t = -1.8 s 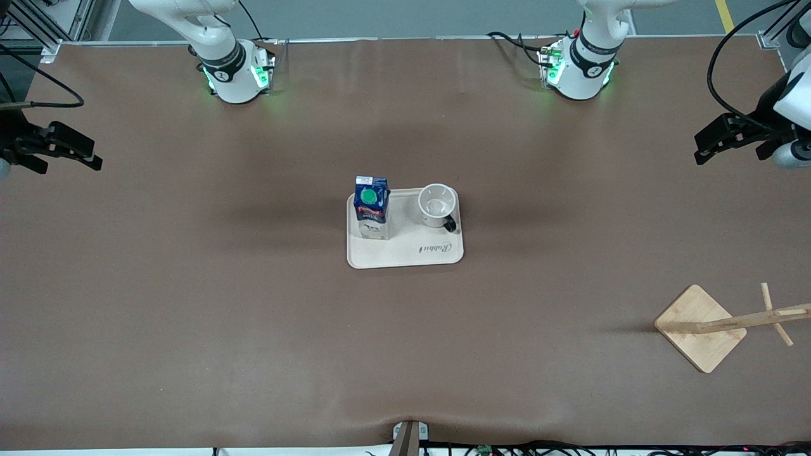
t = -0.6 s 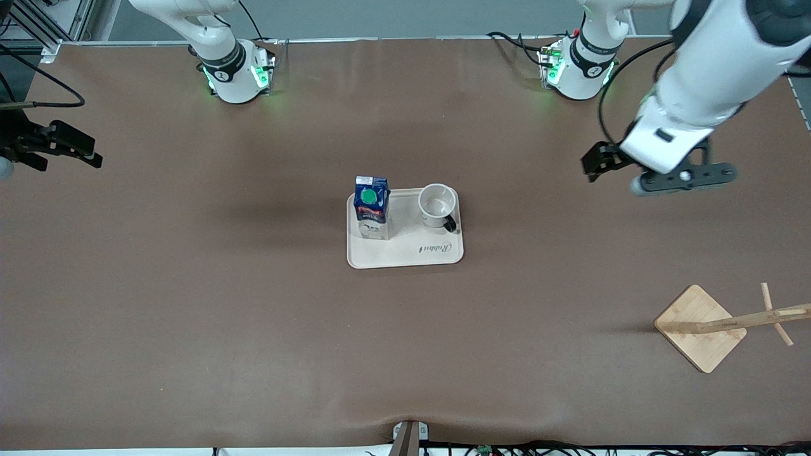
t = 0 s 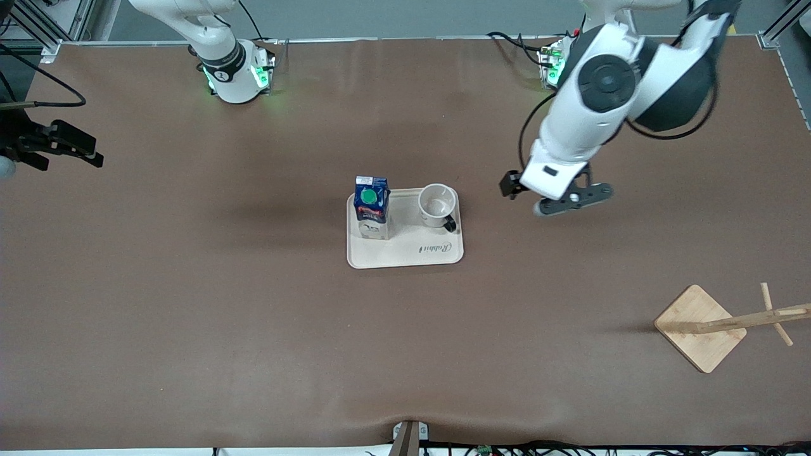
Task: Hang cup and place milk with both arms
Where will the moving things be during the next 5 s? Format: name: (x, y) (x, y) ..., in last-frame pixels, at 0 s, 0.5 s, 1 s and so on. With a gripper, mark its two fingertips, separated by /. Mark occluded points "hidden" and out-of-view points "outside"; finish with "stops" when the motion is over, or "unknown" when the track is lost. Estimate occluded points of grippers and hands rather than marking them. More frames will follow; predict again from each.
white smiley mug with black handle: (437, 206) (437, 206) (437, 207) (436, 208) (434, 209) (434, 212) (443, 222) (508, 239) (612, 247) (675, 254) (701, 265)
robot's left gripper: (514, 194)/(554, 184) (464, 199)/(499, 185) (446, 201)/(477, 187) (442, 200)/(472, 185) (442, 195)/(463, 185) (446, 200)/(449, 199) (456, 211)/(458, 210) (515, 224)/(517, 223) (638, 235)/(641, 234) (741, 237)/(745, 237) (785, 249)/(789, 249)

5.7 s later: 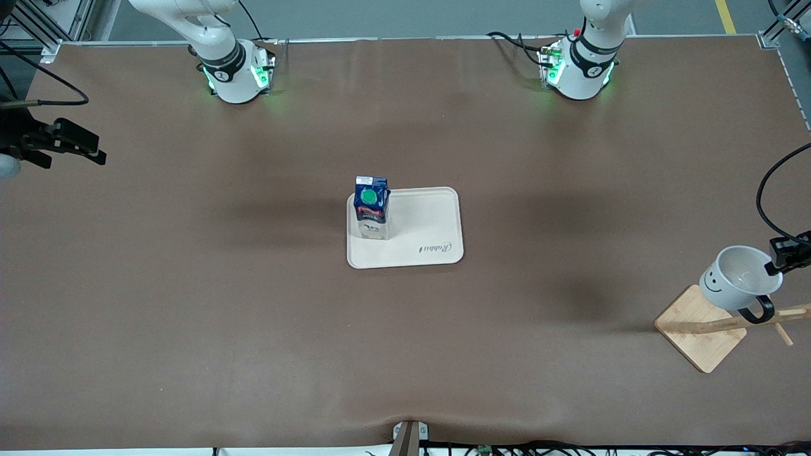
white smiley mug with black handle: (739, 281) (747, 287) (754, 290) (760, 290) (759, 290) (761, 323) (758, 318) (758, 309) (758, 308) (758, 313) (759, 319)
robot's left gripper: (770, 271)/(774, 271) (778, 280)/(782, 280) (787, 281)/(791, 281) (803, 278)/(806, 278) (790, 281)/(793, 281) (769, 281)/(799, 281) (766, 237)/outside (758, 205)/outside (752, 183)/(810, 177) (726, 162)/(784, 157) (716, 150)/(774, 146)
robot's right gripper: (52, 163)/(103, 160) (49, 163)/(100, 159) (36, 160)/(89, 156) (42, 150)/(94, 146) (42, 150)/(94, 146) (44, 150)/(95, 146) (43, 150)/(95, 147) (60, 160)/(109, 157) (130, 176)/(172, 175) (260, 168)/(302, 174) (322, 179)/(360, 187)

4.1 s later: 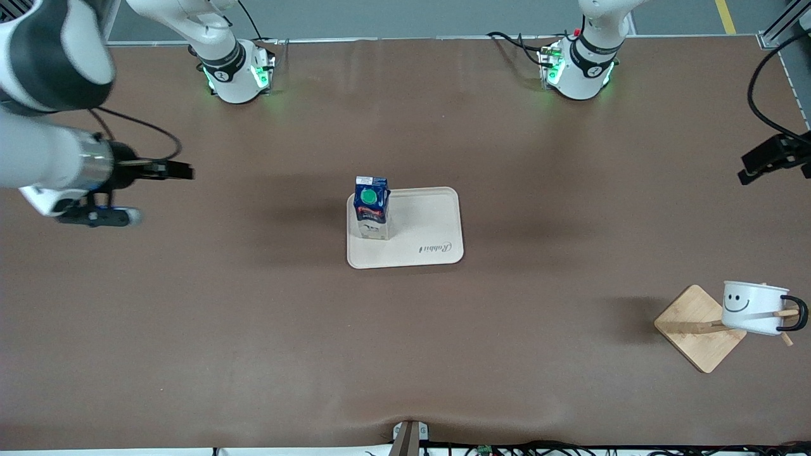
blue and white milk carton: (371, 208) (371, 208) (371, 208) (371, 208) (356, 202) (282, 197) (191, 222) (166, 229) (166, 225) (166, 220) (167, 218)
robot's left gripper: (744, 180)/(803, 174) (726, 160)/(783, 154) (715, 149)/(774, 145) (710, 146)/(767, 142) (707, 148)/(763, 145) (703, 149)/(759, 145) (699, 148)/(756, 145) (704, 142)/(762, 139) (704, 147)/(762, 144) stops
robot's right gripper: (148, 172)/(190, 173) (270, 170)/(312, 176) (328, 182)/(366, 189) (352, 191)/(388, 196) (352, 192)/(380, 196) (257, 185)/(285, 191) (155, 216)/(182, 218) (130, 220)/(153, 220) (136, 215)/(159, 215) (137, 214)/(160, 214) (131, 212)/(163, 213)

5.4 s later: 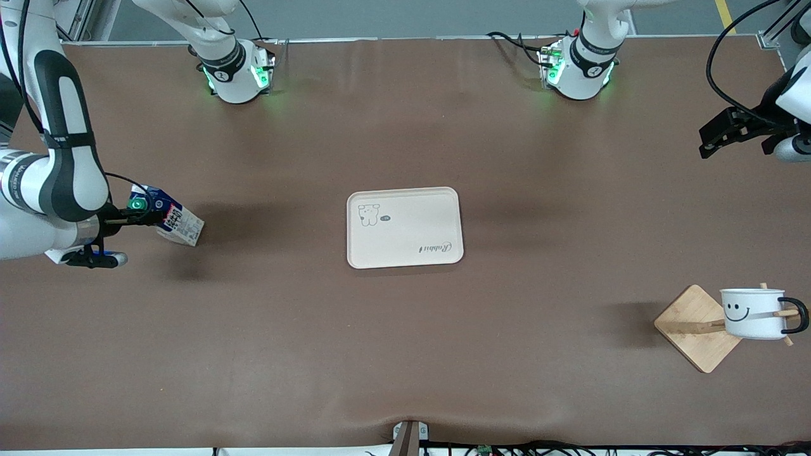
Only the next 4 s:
robot's left gripper: (704, 154)/(761, 150) (705, 154)/(762, 150) (703, 158)/(760, 155) (695, 160)/(750, 158) (691, 161)/(746, 158) stops
robot's right gripper: (131, 212)/(163, 213) (139, 211)/(171, 211) (145, 212)/(178, 211) (140, 215)/(174, 213) (129, 219)/(163, 217) (105, 232)/(143, 229) (85, 238)/(132, 227) (66, 182)/(121, 171) (52, 149)/(106, 141)

